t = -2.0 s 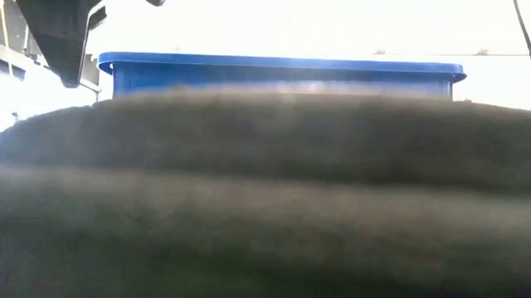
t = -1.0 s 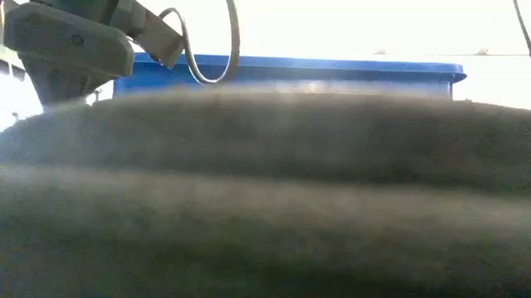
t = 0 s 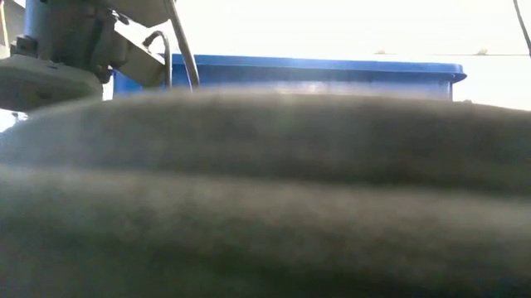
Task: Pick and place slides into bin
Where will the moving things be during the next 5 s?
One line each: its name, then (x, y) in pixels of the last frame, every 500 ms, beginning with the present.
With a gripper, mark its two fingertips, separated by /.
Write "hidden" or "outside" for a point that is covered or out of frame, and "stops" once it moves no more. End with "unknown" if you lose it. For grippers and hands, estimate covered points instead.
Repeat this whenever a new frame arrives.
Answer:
pale green slide sandal: hidden (216, 15) hidden (247, 36) hidden hidden hidden hidden hidden hidden hidden
robot's left gripper: (58, 137)/(56, 140) (96, 24)/(96, 24) outside outside (217, 81)/(217, 81) (191, 118)/(191, 119) (194, 124)/(192, 127) (252, 76)/(256, 80) (265, 107)/(265, 108) (266, 112)/(265, 116) (269, 128)/(271, 134)

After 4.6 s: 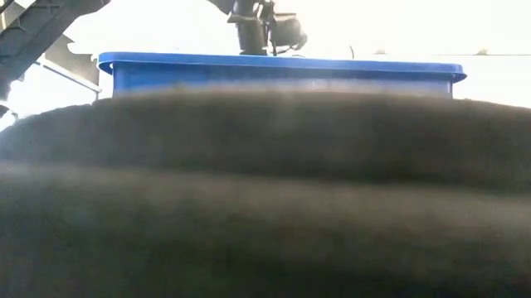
black slide sandal: (270, 199) (270, 199) (270, 199) (270, 199) (270, 199) (270, 199) (270, 199) (270, 197) (271, 194) (272, 202) (272, 217)
robot's left gripper: (263, 120)/(263, 124) (269, 131)/(271, 137) (251, 144)/(253, 148) (231, 145)/(231, 145) (238, 147)/(238, 150) (247, 105)/(247, 107) (247, 18)/(244, 13) outside outside outside outside
robot's right gripper: outside outside outside outside outside outside outside outside (320, 74)/(318, 76) (300, 110)/(306, 104) (301, 64)/(309, 62)

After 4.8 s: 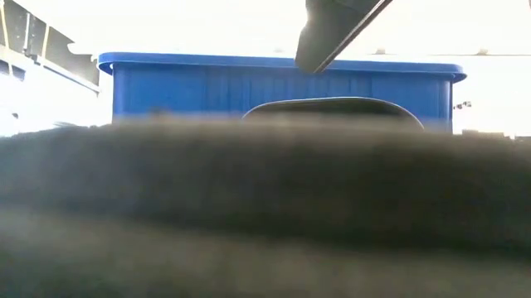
black slide sandal: (272, 217) (272, 217) (323, 216) (302, 210) (302, 210) (302, 210) (326, 195) (362, 171) hidden hidden hidden
robot's right gripper: (306, 76)/(314, 75) (293, 88)/(303, 82) (304, 147)/(311, 137) (289, 53)/(289, 52) outside/(313, 6) (289, 106)/(295, 98) (298, 176)/(306, 153) (319, 140)/(319, 137) outside outside (327, 41)/(327, 41)

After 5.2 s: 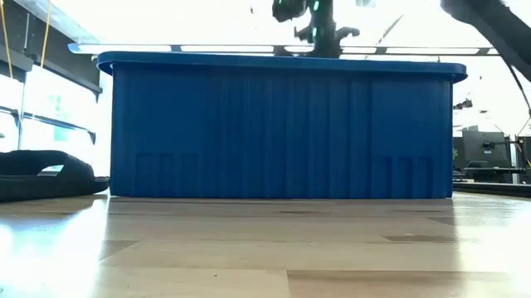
robot's right gripper: (327, 76)/(327, 76) (323, 123)/(327, 119) (308, 134)/(319, 130) (248, 93)/(256, 95) (238, 33)/(244, 39) (248, 35)/(254, 42) (233, 0)/(239, 12) outside/(240, 4) outside/(246, 6) stops

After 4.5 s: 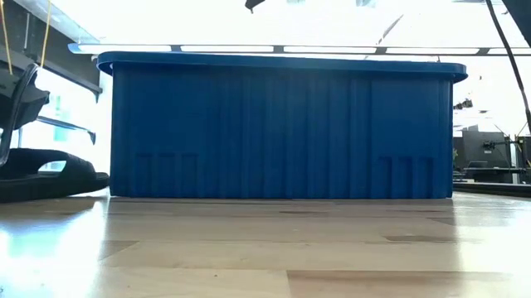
black slide sandal: (41, 176) (36, 177) (30, 177) (29, 177) (33, 177) (32, 178) hidden hidden hidden hidden hidden
robot's left gripper: outside outside outside outside outside outside outside outside outside (212, 97)/(210, 98) (202, 110)/(199, 112)
robot's right gripper: outside/(245, 6) outside/(246, 6) outside/(246, 4) outside/(246, 1) outside/(246, 4) (244, 1)/(249, 7) outside outside outside outside outside

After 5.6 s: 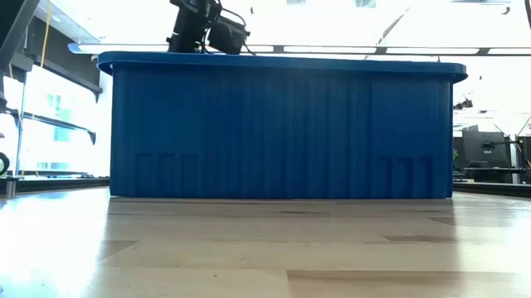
robot's left gripper: (169, 104)/(159, 106) (222, 30)/(217, 26) outside outside outside outside outside outside outside outside outside

